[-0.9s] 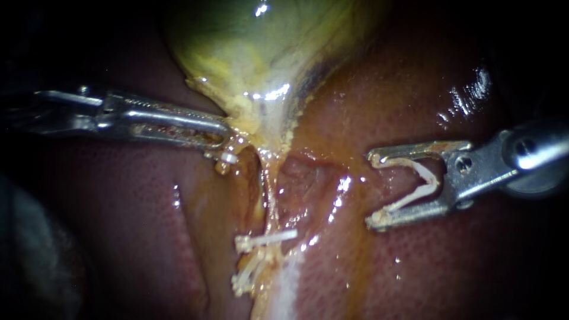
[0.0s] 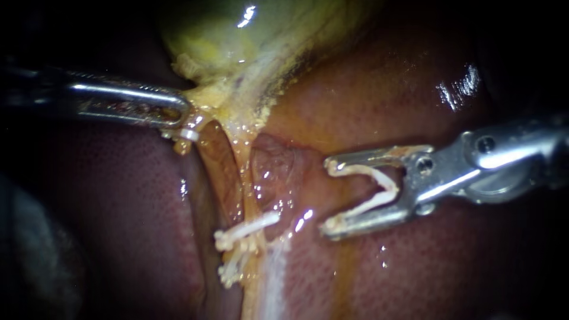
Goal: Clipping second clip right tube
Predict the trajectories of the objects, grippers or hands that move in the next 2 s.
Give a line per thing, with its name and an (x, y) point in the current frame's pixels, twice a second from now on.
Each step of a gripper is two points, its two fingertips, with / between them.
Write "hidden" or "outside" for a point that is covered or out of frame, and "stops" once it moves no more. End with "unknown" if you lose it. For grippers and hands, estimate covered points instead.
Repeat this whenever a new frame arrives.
white surgical clip: (364, 196) (304, 202) (263, 214) (250, 236) (240, 253)
right gripper: (327, 165)/(325, 230) (274, 178)/(259, 237) (235, 194)/(217, 249) (219, 218)/(207, 270) (205, 236)/(200, 287)

